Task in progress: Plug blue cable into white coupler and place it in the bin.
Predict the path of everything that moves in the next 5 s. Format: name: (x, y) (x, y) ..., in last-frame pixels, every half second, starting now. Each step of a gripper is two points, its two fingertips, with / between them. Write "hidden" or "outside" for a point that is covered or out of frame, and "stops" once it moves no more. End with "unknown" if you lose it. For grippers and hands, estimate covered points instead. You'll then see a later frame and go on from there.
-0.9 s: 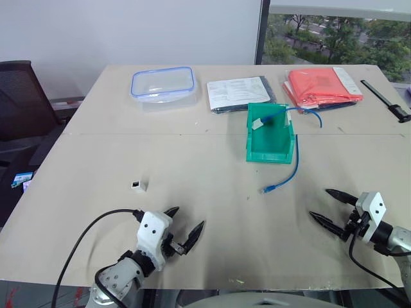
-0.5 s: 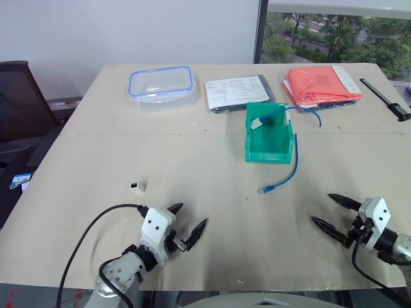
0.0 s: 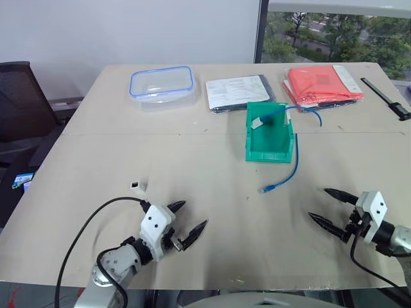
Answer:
blue ethernet cable: (293, 172) (290, 171) (293, 176) (291, 183) (283, 189) (281, 190) (284, 185) (287, 180) (292, 173) (304, 167) (317, 161)
white coupler: (138, 187) (130, 190) (130, 190) (130, 190) (130, 190) (130, 190) hidden hidden hidden hidden hidden
left gripper: (186, 201)/(208, 220) (198, 190)/(210, 221) (200, 186)/(211, 217) (201, 182)/(213, 213) (209, 185)/(219, 216) (233, 182)/(237, 210) (243, 184)/(246, 203) (253, 185)/(256, 195) (262, 185)/(265, 187) (239, 164)/(248, 170) (216, 143)/(230, 154)
right gripper: (324, 189)/(308, 212) (279, 171)/(277, 202) (269, 181)/(268, 198) (255, 189)/(255, 195) (247, 174)/(242, 206) (284, 192)/(272, 222) (282, 187)/(271, 210) (279, 183)/(270, 197) (274, 175)/(269, 183) (282, 169)/(278, 175) (290, 163)/(287, 167)

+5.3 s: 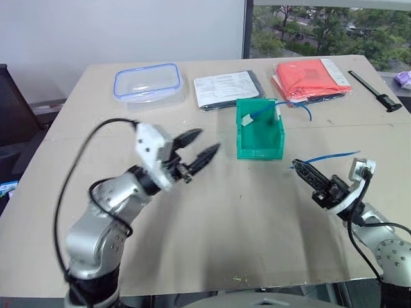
blue ethernet cable: (324, 157) (310, 153) (303, 155) (301, 150) (293, 139) (279, 139) (279, 139) (280, 137) (273, 140) (270, 142) (278, 133)
white coupler: hidden (134, 187) (132, 187) (158, 178) (218, 172) (246, 183) (248, 183) (248, 183) (248, 185) (246, 187) (245, 178)
left gripper: (202, 130)/(220, 144) (122, 191)/(157, 187) (118, 191)/(144, 187) (154, 174)/(168, 175) (219, 168)/(227, 176) (250, 179)/(255, 190) (252, 179)/(256, 190) (252, 179)/(256, 190) (251, 180)/(256, 191) (250, 181)/(255, 194) (240, 172)/(248, 191)
right gripper: (295, 159)/(292, 162) (281, 158)/(278, 162) (276, 160)/(272, 163) (271, 157)/(267, 162) (255, 159)/(253, 164) (242, 171)/(241, 177) (246, 172)/(244, 180) (247, 171)/(246, 178) (246, 176)/(246, 184) (244, 177)/(244, 184) (245, 165)/(243, 172)

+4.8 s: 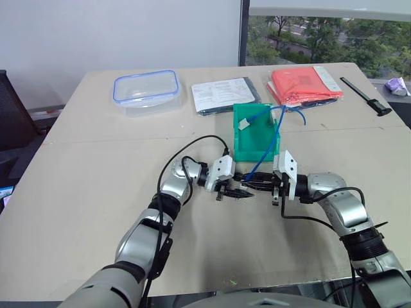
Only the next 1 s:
blue ethernet cable: (272, 144) (286, 117) (272, 98)
white coupler: (244, 187) (247, 163) (252, 134)
left gripper: (248, 180)/(254, 195) (229, 160)/(239, 186) (212, 123)/(234, 138)
right gripper: (241, 176)/(241, 183) (249, 148)/(247, 155) (258, 110)/(256, 113)

